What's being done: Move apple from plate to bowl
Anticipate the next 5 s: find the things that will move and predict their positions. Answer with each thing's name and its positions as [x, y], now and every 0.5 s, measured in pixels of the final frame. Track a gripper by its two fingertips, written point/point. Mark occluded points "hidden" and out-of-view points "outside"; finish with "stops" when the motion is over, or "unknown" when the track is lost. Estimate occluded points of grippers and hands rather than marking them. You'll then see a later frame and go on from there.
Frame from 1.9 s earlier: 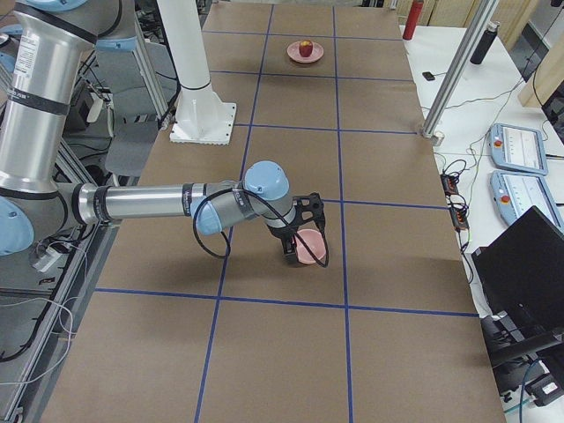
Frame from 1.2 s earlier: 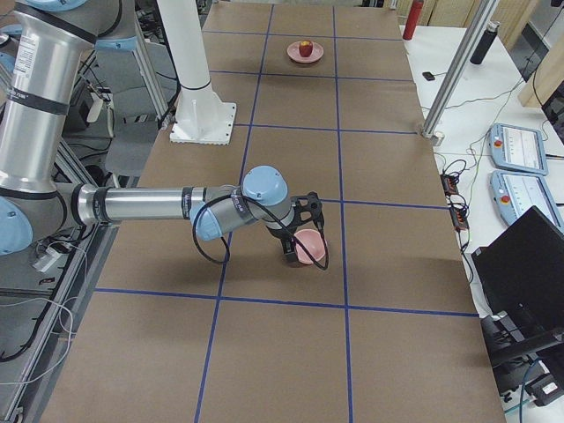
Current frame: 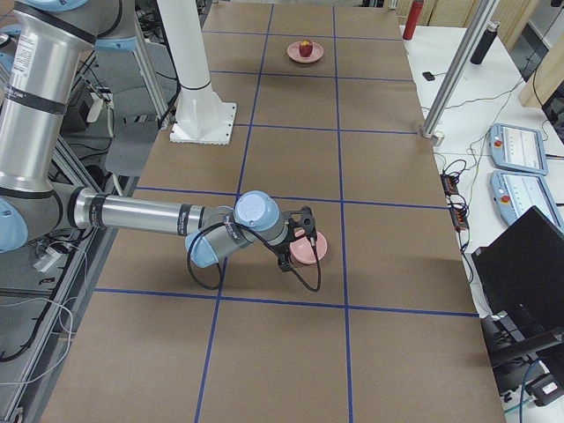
pink bowl: [309, 246] [309, 246] [309, 246] [310, 242] [315, 227] [319, 212] [323, 184] [325, 146] [324, 128] [325, 121] [327, 122]
robot's right gripper: [284, 232]/[290, 261] [294, 237]/[299, 266] [302, 245]/[306, 270] [304, 250]/[307, 275] [308, 253]/[309, 270] [308, 246]/[308, 248] [323, 197]/[323, 198] [322, 139]/[322, 139] [319, 131]/[318, 132] [324, 130]/[324, 131] [324, 130]/[323, 133]

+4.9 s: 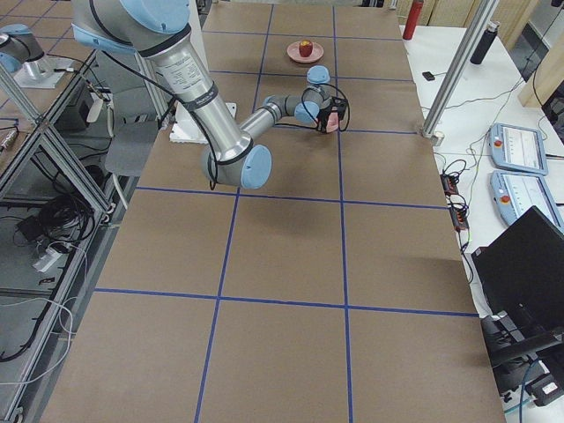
robot's left gripper: outside [306, 5]/[306, 11] [303, 22]/[303, 30] [304, 33]/[302, 41] [308, 38]/[306, 45] [308, 37]/[306, 44] [306, 38]/[305, 46] [305, 43]/[304, 52] [304, 44]/[303, 53] [302, 43]/[302, 50] [310, 42]/[311, 50]
robot's right gripper: [324, 131]/[324, 132] [326, 119]/[322, 131] [327, 131]/[320, 150] [321, 148]/[315, 168] [320, 151]/[314, 171] [320, 152]/[314, 172] [320, 152]/[314, 172] [320, 157]/[314, 177] [320, 162]/[314, 183] [320, 171]/[313, 194] [307, 198]/[303, 223]

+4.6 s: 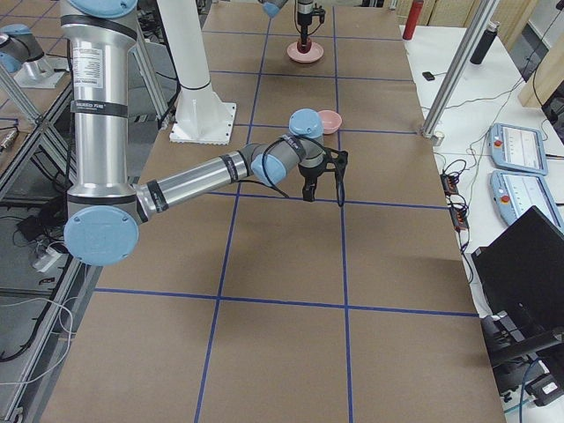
red-yellow apple: [304, 45] [307, 58] [312, 73] [318, 91] [324, 109] [325, 113] [325, 116] stops
robot's left gripper: [303, 42]/[303, 49] [309, 45]/[310, 54] [311, 78]/[314, 87] [320, 99]/[323, 110] [322, 104]/[324, 115] [324, 107]/[326, 118] [326, 111]/[327, 122] [325, 111]/[327, 122] [325, 109]/[327, 121] [319, 81]/[320, 92] [315, 44]/[312, 54]
robot's right gripper: [317, 177]/[311, 200] [305, 203]/[302, 228] [300, 215]/[298, 241] [300, 218]/[298, 243] [300, 218]/[298, 244] [300, 220]/[298, 246] [300, 221]/[298, 247] [300, 222]/[297, 247] [300, 221]/[298, 247] stops

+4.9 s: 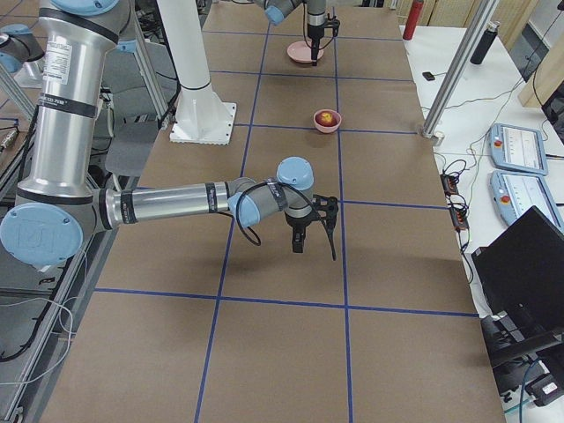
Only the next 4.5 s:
robot's left gripper: [315, 53]/[313, 63] [315, 16]/[310, 25] outside/[312, 5] outside stops
robot's right gripper: [303, 223]/[300, 249] [306, 229]/[303, 256] [310, 229]/[306, 256] [305, 229]/[303, 256] [299, 241]/[302, 268] [297, 243]/[299, 271] [299, 239]/[302, 267] [303, 236]/[307, 264] [304, 241]/[307, 269] [307, 246]/[311, 273]

